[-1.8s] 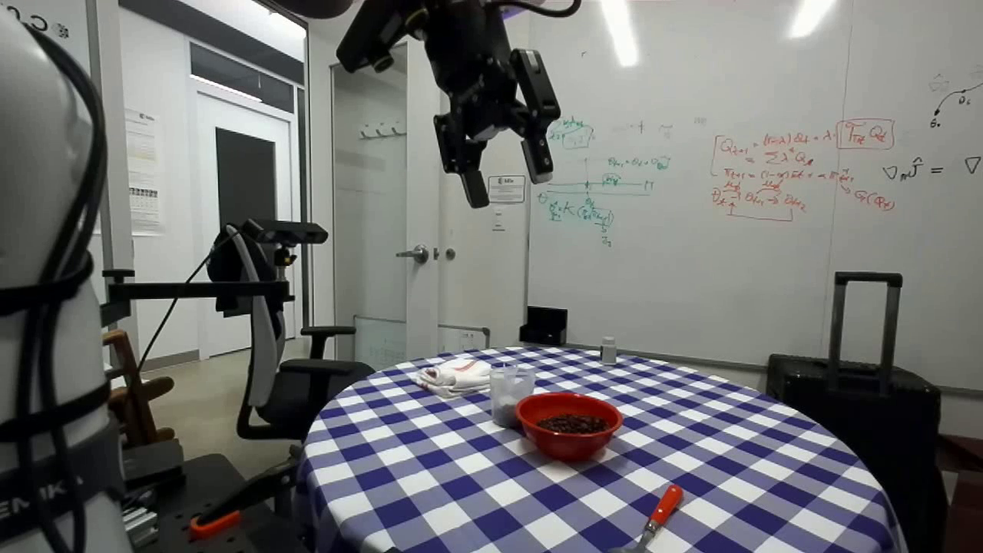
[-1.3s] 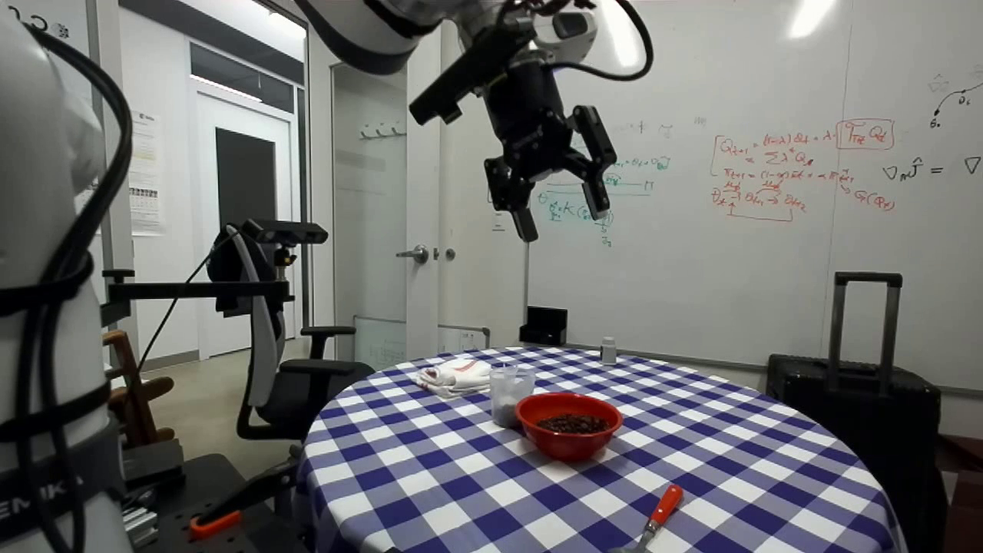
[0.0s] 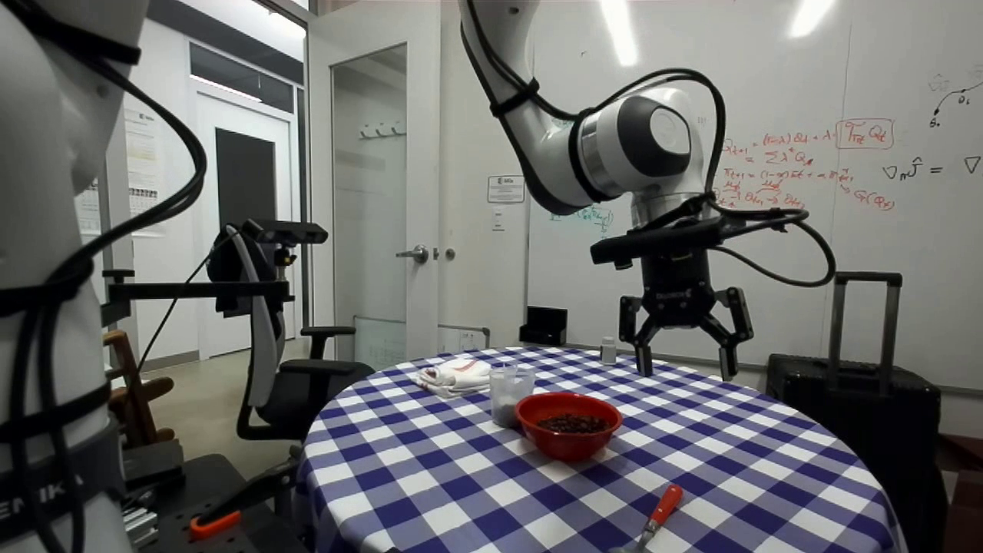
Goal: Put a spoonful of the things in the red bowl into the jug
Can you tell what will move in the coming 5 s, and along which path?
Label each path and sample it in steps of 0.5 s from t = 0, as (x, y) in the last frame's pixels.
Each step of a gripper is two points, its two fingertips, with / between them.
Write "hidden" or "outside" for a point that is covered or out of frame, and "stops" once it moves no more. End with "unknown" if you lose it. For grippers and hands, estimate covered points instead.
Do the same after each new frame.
metal spoon with orange handle: (650, 525) (650, 525) (650, 525) (650, 525) (651, 526) (656, 526) (664, 517) (684, 437) (664, 353) (655, 353) (645, 357)
gripper: (726, 380)/(651, 378) (716, 434)/(641, 425) (712, 463)/(639, 450) (708, 488)/(640, 473) (710, 512)/(648, 496) (691, 505)/(671, 500) (691, 489)/(675, 485) (720, 406)/(705, 404) (692, 317)/(680, 315) (698, 288)/(687, 288) (668, 317)/(658, 317)

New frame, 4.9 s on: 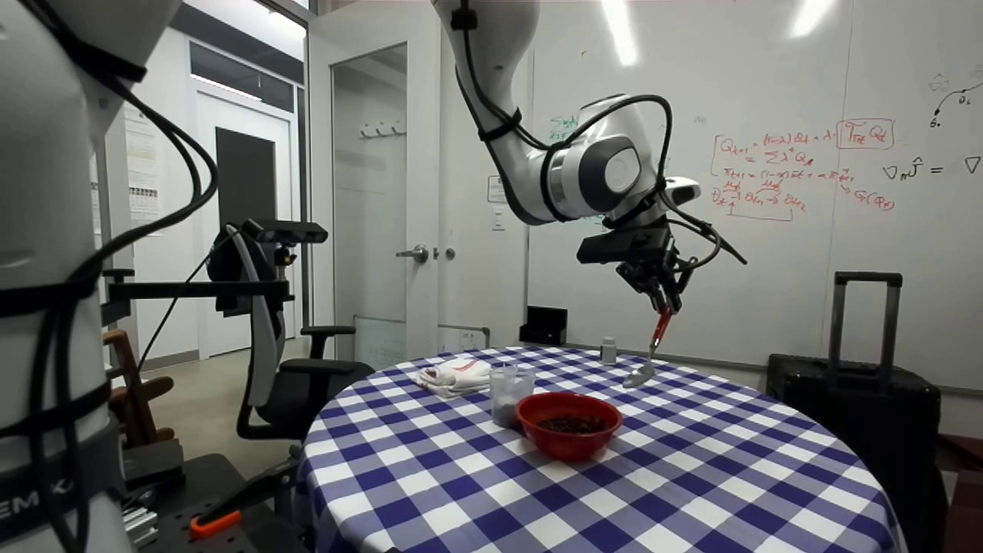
metal spoon with orange handle: (648, 353) (636, 370) (623, 391) (613, 404) (603, 404) (588, 402) (597, 402) (617, 404) (614, 406) (603, 400) (595, 389)
gripper: (673, 312)/(663, 311) (665, 329)/(654, 328) (650, 349)/(640, 349) (639, 368)/(630, 369) (633, 364)/(625, 365) (613, 368)/(605, 367) (606, 367)/(598, 365) (647, 372)/(638, 370) (651, 375)/(642, 373) (628, 370)/(619, 368) (622, 363)/(612, 361)

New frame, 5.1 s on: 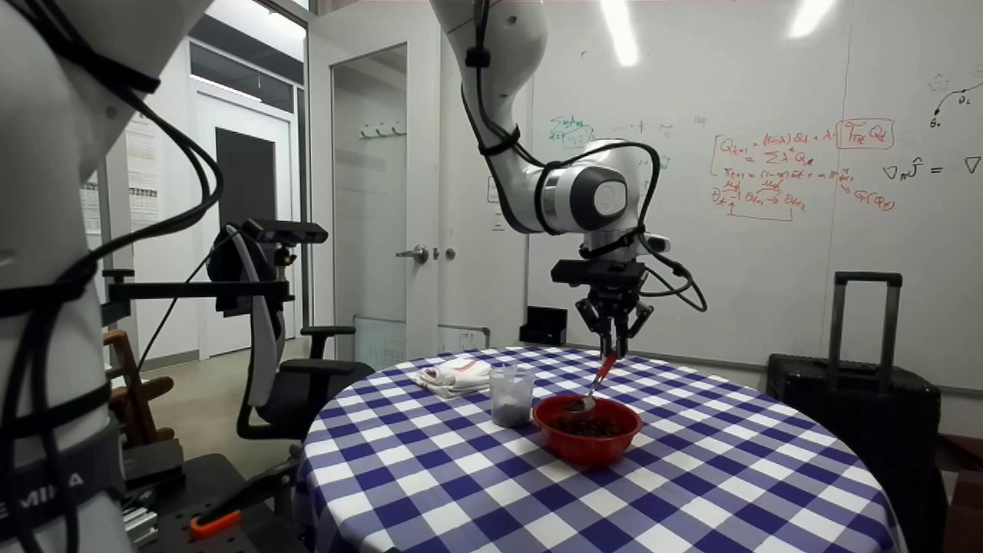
metal spoon with orange handle: (593, 386) (576, 356) (555, 327) (547, 328) (540, 328) (534, 329) (545, 334) (548, 337) (547, 339) (545, 337) (542, 332)
gripper: (620, 358)/(609, 356) (601, 323)/(591, 322) (574, 305)/(564, 305) (564, 301)/(555, 300) (552, 303)/(543, 302) (561, 306)/(553, 305) (576, 307)/(568, 305) (580, 311)/(572, 309) (581, 309)/(574, 307) (582, 308)/(575, 306) (588, 298)/(581, 296)

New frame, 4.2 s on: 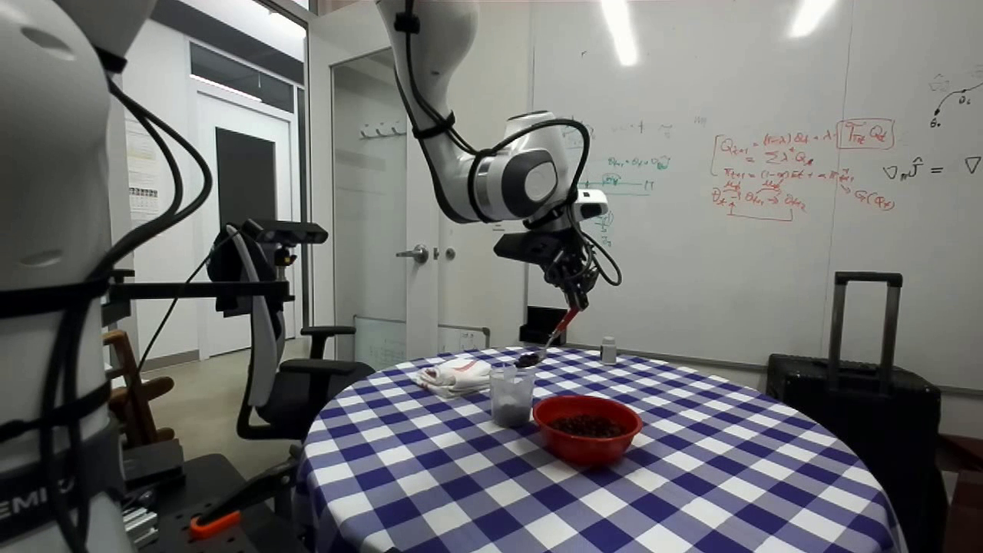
metal spoon with orange handle: (547, 339) (544, 335) (541, 330) (542, 323) (548, 314) (563, 321) (602, 354) (647, 414) (690, 486) (696, 527) (689, 533)
gripper: (582, 308)/(574, 306) (586, 306)/(579, 304) (580, 294)/(573, 292) (572, 283)/(565, 282) (574, 270)/(567, 269) (576, 274)/(569, 274) (638, 291)/(628, 294) (686, 345)/(673, 348) (719, 442)/(703, 443) (727, 491)/(711, 489) (726, 497)/(693, 492)

